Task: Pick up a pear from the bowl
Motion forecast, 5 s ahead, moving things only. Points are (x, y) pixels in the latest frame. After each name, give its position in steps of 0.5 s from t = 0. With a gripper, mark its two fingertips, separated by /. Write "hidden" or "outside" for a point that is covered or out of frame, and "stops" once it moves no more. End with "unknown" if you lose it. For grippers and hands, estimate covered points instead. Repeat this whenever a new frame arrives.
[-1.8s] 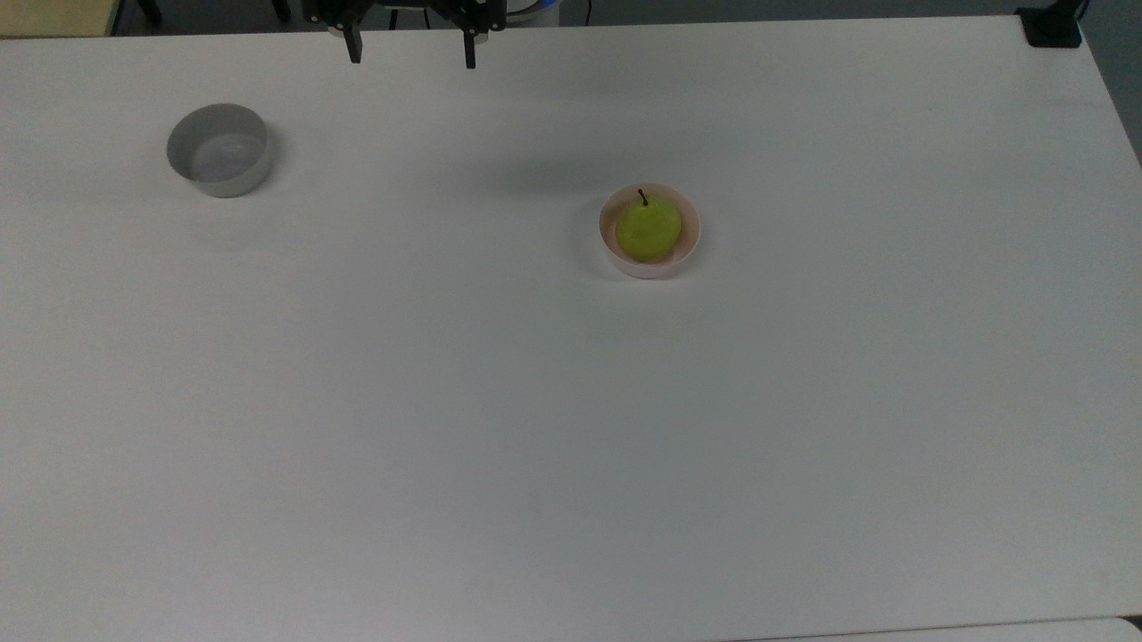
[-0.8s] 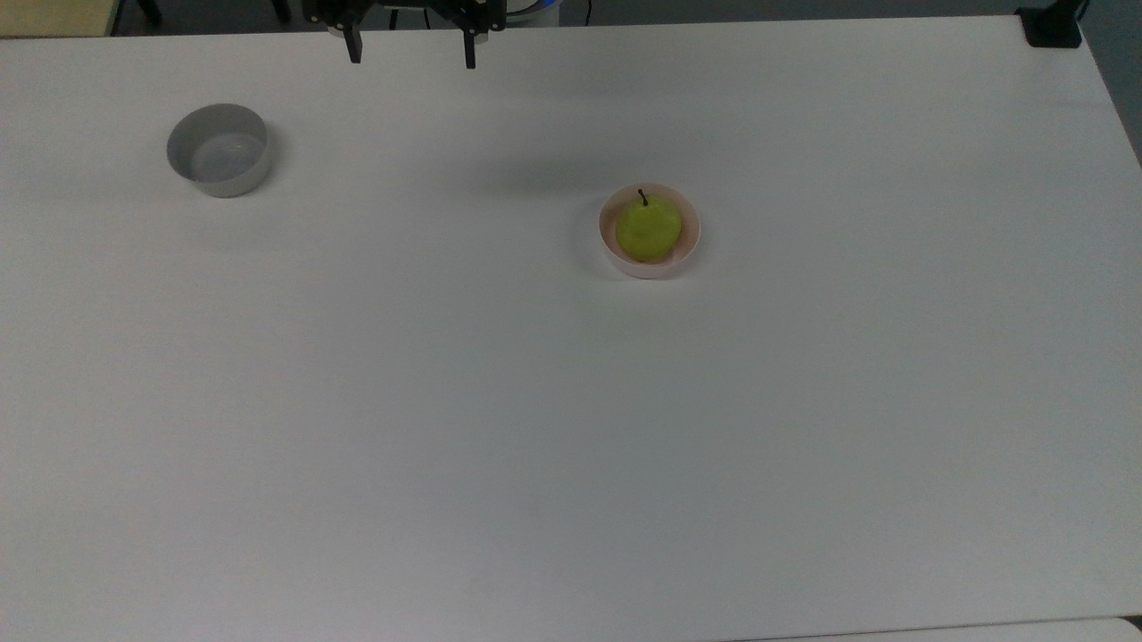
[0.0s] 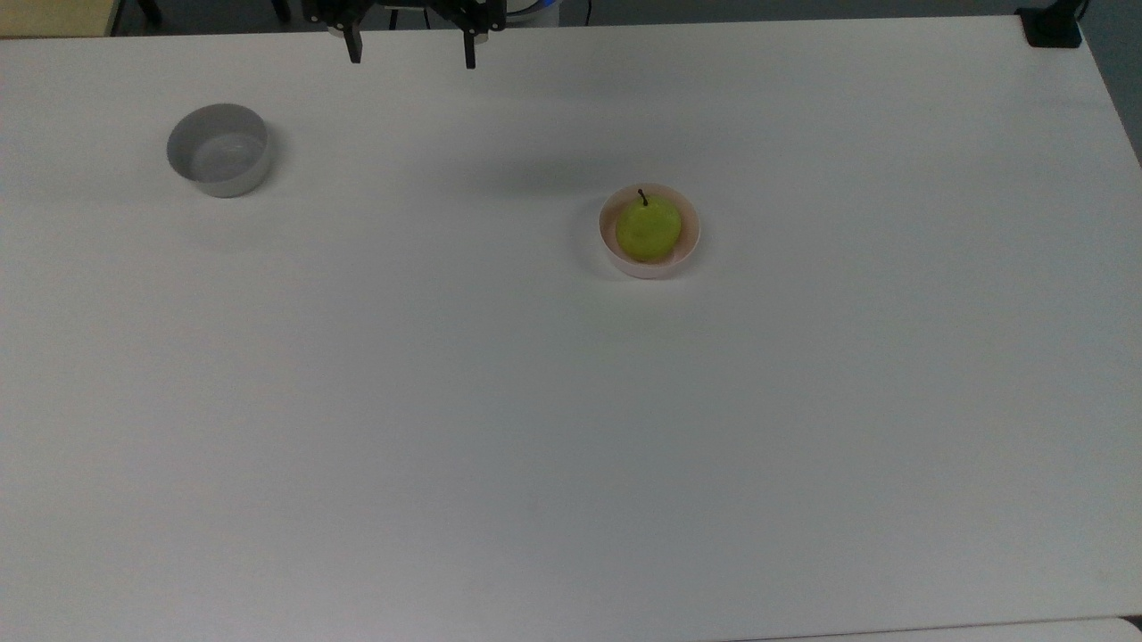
gripper: (365, 56)/(465, 63) (365, 56)/(466, 63) (441, 66)/(541, 64) (592, 61)/(687, 47) (653, 57)/(743, 39) (653, 127)/(734, 108) (638, 178)/(713, 160) (619, 214)/(691, 198) (608, 232)/(677, 217) stops

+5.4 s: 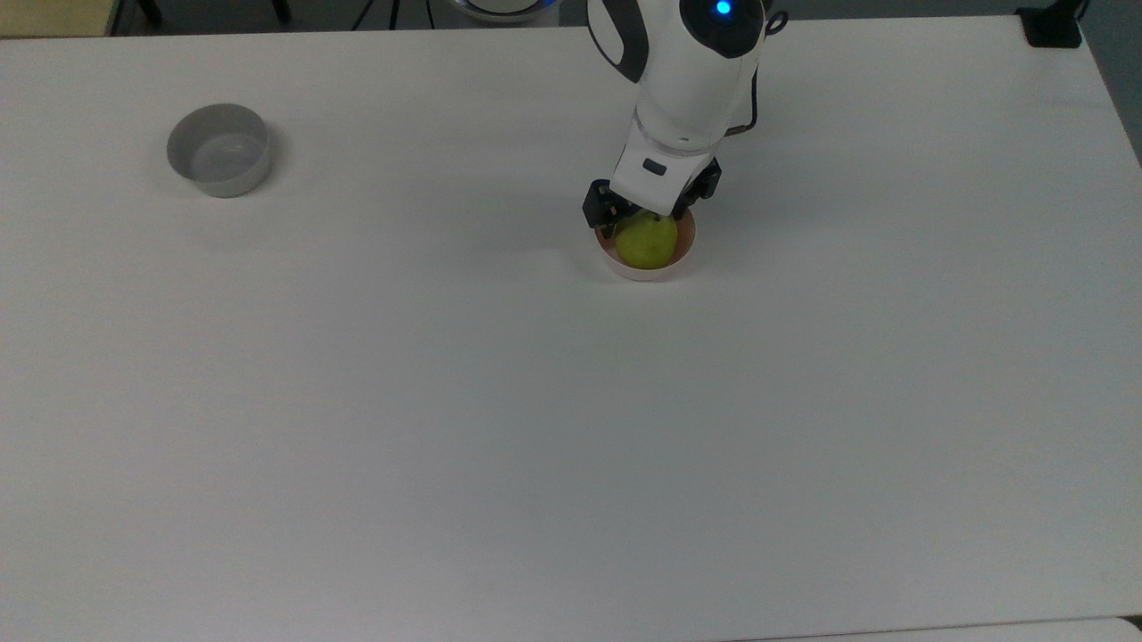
green pear: (646, 237) (646, 237) (647, 237) (649, 236) (649, 213) (637, 186) (536, 189) (423, 216) (395, 260) (401, 296) (403, 311)
gripper: (611, 242)/(677, 227) (616, 248)/(669, 236) (617, 248)/(669, 237) (618, 247)/(670, 235) (616, 224)/(670, 214) (614, 179)/(675, 172) (505, 189)/(572, 188) (365, 194)/(432, 194) (364, 256)/(428, 255) (376, 300)/(435, 298) (369, 303)/(441, 301)

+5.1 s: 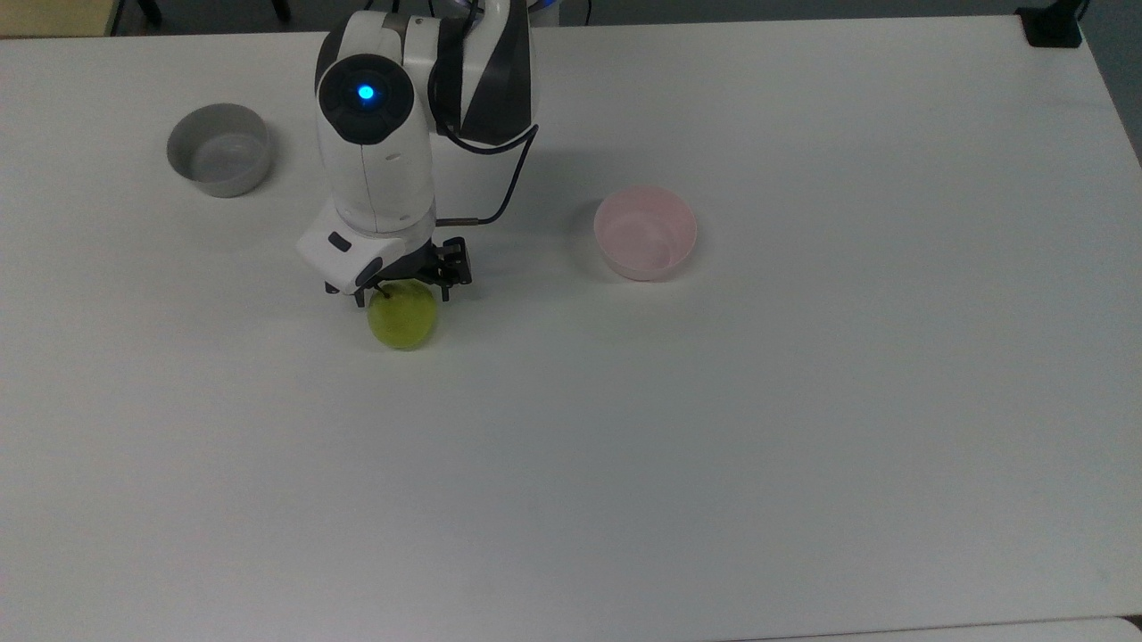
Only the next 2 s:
gripper: (366, 302)/(442, 300) (354, 241)/(438, 239) (352, 134)/(450, 137) (360, 81)/(460, 92) (356, 75)/(457, 88)

